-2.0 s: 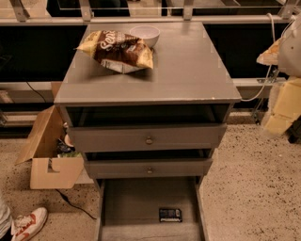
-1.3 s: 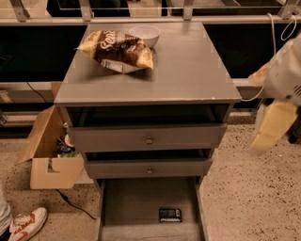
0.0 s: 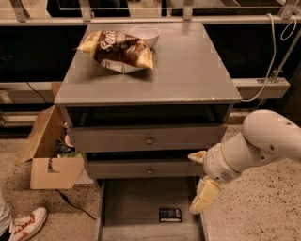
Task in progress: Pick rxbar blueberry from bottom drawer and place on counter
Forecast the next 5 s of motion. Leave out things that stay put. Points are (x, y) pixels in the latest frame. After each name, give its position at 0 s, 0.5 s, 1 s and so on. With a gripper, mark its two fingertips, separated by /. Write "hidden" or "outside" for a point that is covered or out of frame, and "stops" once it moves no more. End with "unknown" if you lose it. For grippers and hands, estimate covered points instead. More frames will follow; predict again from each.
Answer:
robot gripper: (188, 156)/(193, 211) (187, 158)/(193, 213) (190, 166)/(196, 220) (195, 175)/(198, 225) (194, 180)/(196, 226) (192, 182)/(194, 226) (186, 182)/(191, 225) (179, 188)/(185, 229) (172, 194)/(178, 233) (168, 199)/(173, 236) (168, 200)/(172, 236)

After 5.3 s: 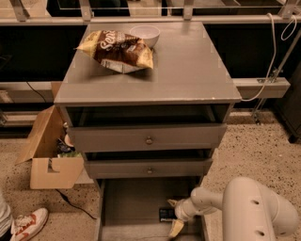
dark blue snack bar: (170, 215) (170, 215) (170, 214) (171, 213) (177, 210) (182, 207) (182, 210) (182, 209) (184, 203) (189, 188) (187, 173)
robot gripper: (168, 201)/(172, 236) (168, 203)/(171, 230) (168, 205)/(170, 225) (170, 205)/(171, 220) (175, 202)/(176, 218) (179, 200)/(181, 215) (179, 203)/(182, 218) (178, 201)/(181, 217) (181, 194)/(183, 211) (186, 178)/(189, 196) (184, 163)/(187, 181)

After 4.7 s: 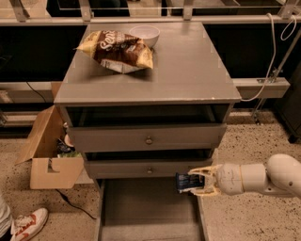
dark blue snack bar: (190, 183) (186, 169) (182, 143) (181, 118) (185, 104) (195, 68) (194, 55) (190, 55) (188, 55) (187, 57) (186, 67)
robot gripper: (188, 173)/(190, 191) (182, 158)/(186, 177) (178, 132)/(182, 152) (178, 105)/(182, 127) (185, 89)/(185, 114) (196, 56)/(196, 81) (195, 43)/(194, 66) (190, 44)/(187, 64) (189, 44)/(185, 63) (188, 44)/(184, 63) (201, 34)/(192, 69)

